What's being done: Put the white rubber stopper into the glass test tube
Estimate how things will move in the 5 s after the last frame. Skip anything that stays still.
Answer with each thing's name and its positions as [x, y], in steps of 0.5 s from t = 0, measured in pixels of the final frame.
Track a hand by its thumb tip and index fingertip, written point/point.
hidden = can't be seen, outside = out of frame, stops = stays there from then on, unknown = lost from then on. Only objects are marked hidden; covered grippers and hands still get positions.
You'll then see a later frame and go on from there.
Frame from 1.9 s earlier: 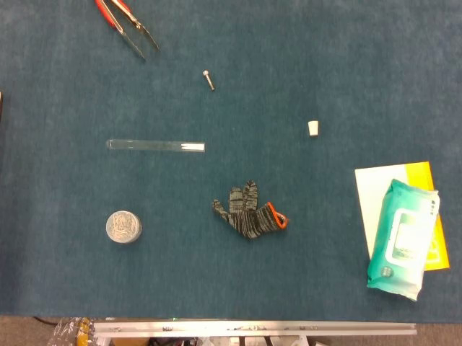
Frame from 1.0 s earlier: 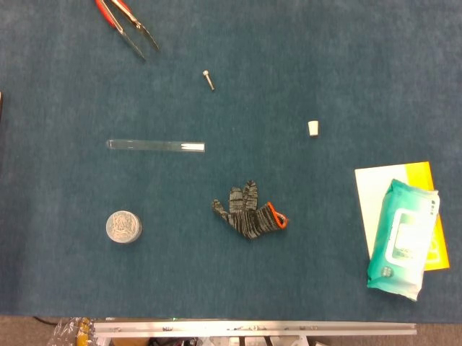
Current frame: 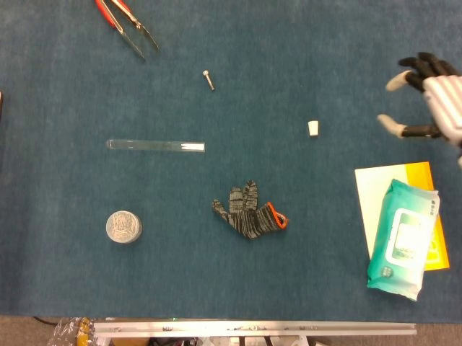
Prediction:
white rubber stopper: [313, 128] [313, 128] [313, 128] [313, 128] [313, 131] [313, 136] [315, 139] stops
left robot hand: outside outside outside outside outside outside outside outside [66, 169]/[60, 126] [104, 166]/[111, 127] [144, 155]/[140, 128]
right robot hand: [380, 117]/[388, 88] [336, 129]/[344, 103] [312, 136]/[321, 113] [306, 139]/[316, 118] [304, 145]/[313, 122] [304, 151]/[313, 128] [307, 155]/[315, 132] [316, 131]/[318, 103] [343, 102]/[344, 68] [365, 87]/[369, 52] [377, 84]/[381, 49]

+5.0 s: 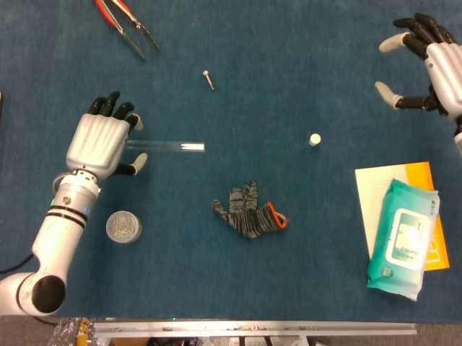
glass test tube: [156, 146] [156, 146] [156, 146] [156, 146] [156, 146] [158, 149] [157, 145] [155, 144] [151, 146] [147, 148] [142, 149]
left robot hand: [144, 155]/[140, 128] [161, 151]/[152, 130] [157, 154]/[158, 135] [156, 153]/[160, 138] [157, 152]/[160, 140] [160, 154]/[162, 143] [161, 150]/[162, 139] [159, 150]/[160, 138] [155, 152]/[155, 140] [150, 155]/[151, 142] [145, 156]/[147, 143]
right robot hand: [377, 84]/[381, 49] [386, 83]/[391, 48] [396, 80]/[401, 46] [401, 78]/[406, 44] [404, 77]/[410, 43] [410, 77]/[416, 42] [408, 84]/[413, 49] [394, 104]/[389, 75] [365, 128]/[356, 107] [340, 144]/[331, 125] [327, 148]/[319, 130]

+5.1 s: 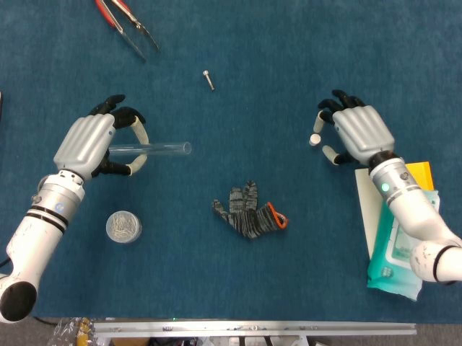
white rubber stopper: [315, 140] [315, 140] [315, 140] [315, 140] [314, 139] [308, 123] [283, 108] [252, 113] [239, 127] [238, 132] [236, 134]
glass test tube: [141, 149] [138, 148] [137, 147] [136, 147] [136, 147] [143, 148] [157, 150] [173, 150] [181, 149] stops
left robot hand: [144, 156]/[146, 143] [143, 154]/[144, 142] [141, 154]/[142, 141] [141, 154]/[141, 141] [140, 154]/[141, 141] [147, 154]/[148, 142] [161, 155]/[162, 143] [177, 156]/[178, 144] [184, 155]/[185, 143] stops
right robot hand: [325, 149]/[317, 130] [318, 148]/[310, 130] [315, 147]/[308, 131] [315, 147]/[309, 134] [314, 145]/[310, 133] [308, 129]/[304, 117] [285, 114]/[279, 101] [255, 120]/[248, 106] [242, 134]/[234, 120] [241, 139]/[233, 125] [239, 142]/[231, 128]

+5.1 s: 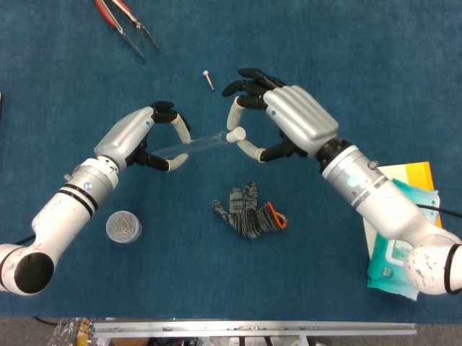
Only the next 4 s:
white rubber stopper: [236, 135] [232, 136] [228, 138] [225, 139] [229, 141] [229, 143] [211, 142] [192, 148] [185, 147]
glass test tube: [183, 149] [188, 150] [186, 151] [182, 151] [180, 148] [174, 144] [156, 141] [138, 144] [133, 143]
left robot hand: [186, 155]/[188, 143] [190, 156]/[191, 144] [193, 157]/[194, 145] [192, 156]/[192, 143] [189, 154]/[188, 142] [180, 152]/[179, 140] [162, 148]/[162, 136] [145, 151]/[146, 139] [131, 146]/[138, 109]
right robot hand: [239, 142]/[230, 128] [235, 143]/[227, 129] [231, 144]/[223, 131] [228, 146]/[220, 133] [229, 145]/[217, 125] [243, 134]/[225, 100] [275, 113]/[256, 74] [320, 101]/[303, 60] [357, 98]/[344, 56]

